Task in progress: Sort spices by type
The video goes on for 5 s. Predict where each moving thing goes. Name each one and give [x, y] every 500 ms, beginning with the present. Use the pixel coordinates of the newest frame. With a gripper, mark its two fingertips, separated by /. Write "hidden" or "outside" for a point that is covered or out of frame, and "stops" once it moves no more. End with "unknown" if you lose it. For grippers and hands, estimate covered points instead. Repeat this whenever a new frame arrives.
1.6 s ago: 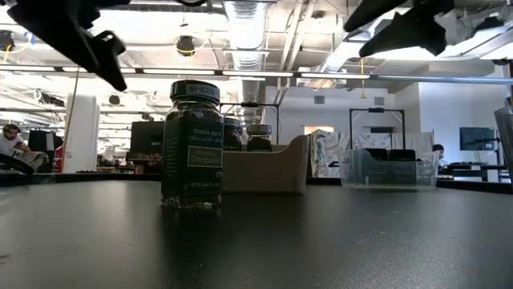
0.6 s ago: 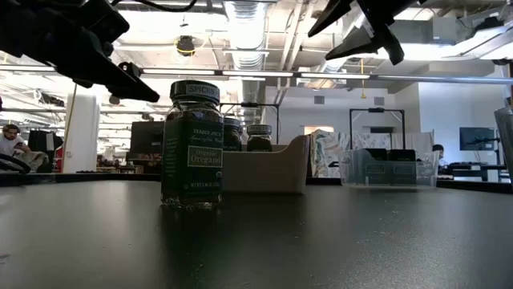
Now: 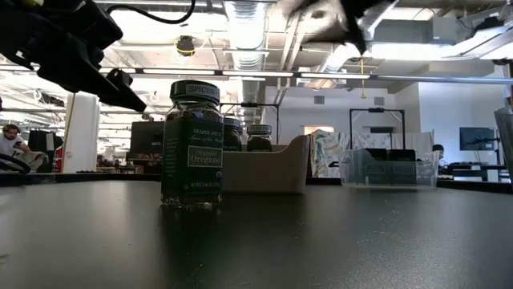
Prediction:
oregano spice jar with green label: [192, 144] [192, 144] [192, 144] [192, 144] [192, 144] [192, 144] [192, 144] [192, 144] [189, 144] [213, 104] [247, 83]
robot's left gripper: [144, 105]/[118, 94] [137, 115]/[111, 104] [136, 116]/[111, 104] [137, 115]/[111, 104] [137, 115]/[111, 104] [137, 116]/[111, 106] [136, 121]/[110, 112] [136, 121]/[110, 112] [135, 122]/[109, 113] [136, 121]/[108, 115] [133, 125]/[106, 118]
robot's right gripper: [292, 29]/[308, 54] outside/[213, 16] [168, 5]/[184, 26] [170, 7]/[192, 37] [171, 11]/[195, 44] [173, 36]/[175, 66] [206, 108]/[179, 115] [218, 128]/[189, 129] [205, 123]/[182, 124] [209, 108]/[198, 114] [275, 24]/[265, 39]

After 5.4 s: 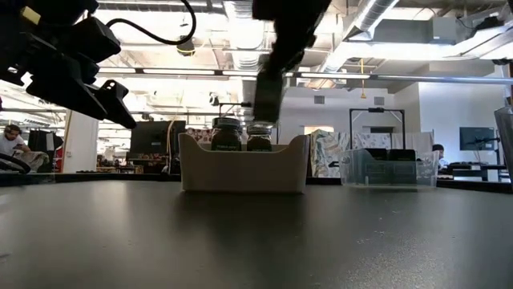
oregano spice jar with green label: [269, 90] [263, 122] [261, 144] [260, 152] stops
robot's right gripper: [271, 71]/[270, 79] [260, 110]/[263, 116] [259, 135]/[261, 137] [258, 140]/[261, 141] [256, 139]/[259, 140] [256, 139]/[260, 140] [256, 139]/[259, 140] [256, 139]/[259, 140] [255, 139]/[260, 141] [254, 120]/[260, 125] [297, 58]/[297, 72]

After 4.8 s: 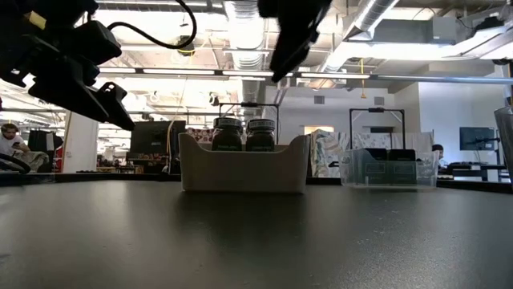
robot's left gripper: [134, 126]/[109, 119] [141, 109]/[118, 100] [141, 69]/[119, 58] [135, 56]/[112, 39] [133, 61]/[110, 44] [131, 65]/[107, 49] [132, 56]/[104, 44] [134, 74]/[111, 64] [134, 82]/[112, 71] stops
robot's right gripper: [265, 78]/[270, 89] [328, 73]/[328, 88] [359, 88]/[351, 113] [388, 63]/[371, 96] [402, 58]/[381, 87] [423, 66]/[400, 95] [426, 64]/[401, 92] [426, 70]/[401, 97] [422, 96]/[399, 119] stops

